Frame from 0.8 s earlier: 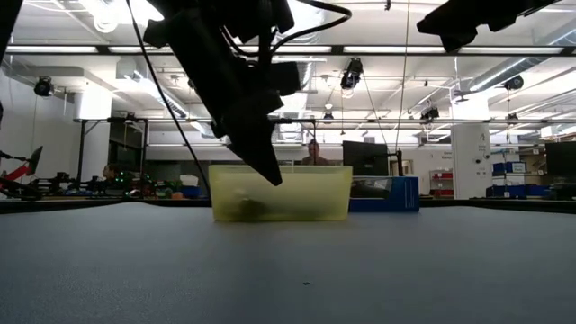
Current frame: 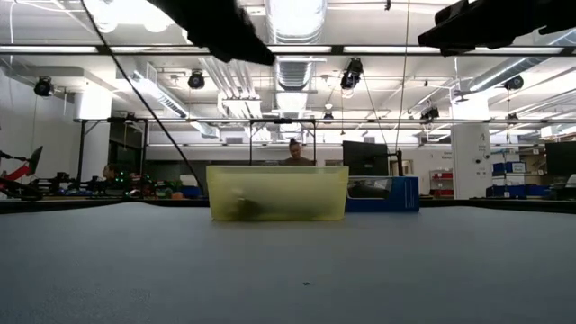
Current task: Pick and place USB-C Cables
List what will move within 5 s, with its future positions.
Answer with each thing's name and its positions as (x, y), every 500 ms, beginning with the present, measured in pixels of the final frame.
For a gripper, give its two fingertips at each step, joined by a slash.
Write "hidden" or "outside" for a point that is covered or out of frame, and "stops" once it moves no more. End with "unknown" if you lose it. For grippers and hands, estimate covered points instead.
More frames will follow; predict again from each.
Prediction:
robot's left gripper: (276, 63)/(275, 63) (207, 21)/(207, 21) (173, 26)/(173, 26) (155, 54)/(155, 54) (140, 63)/(140, 63) (140, 74)/(140, 74) stops
robot's right gripper: (423, 34)/(418, 36) (408, 53)/(407, 54) (427, 56)/(426, 56) (455, 46)/(454, 47) (467, 49)/(465, 49) (463, 65)/(461, 66) stops

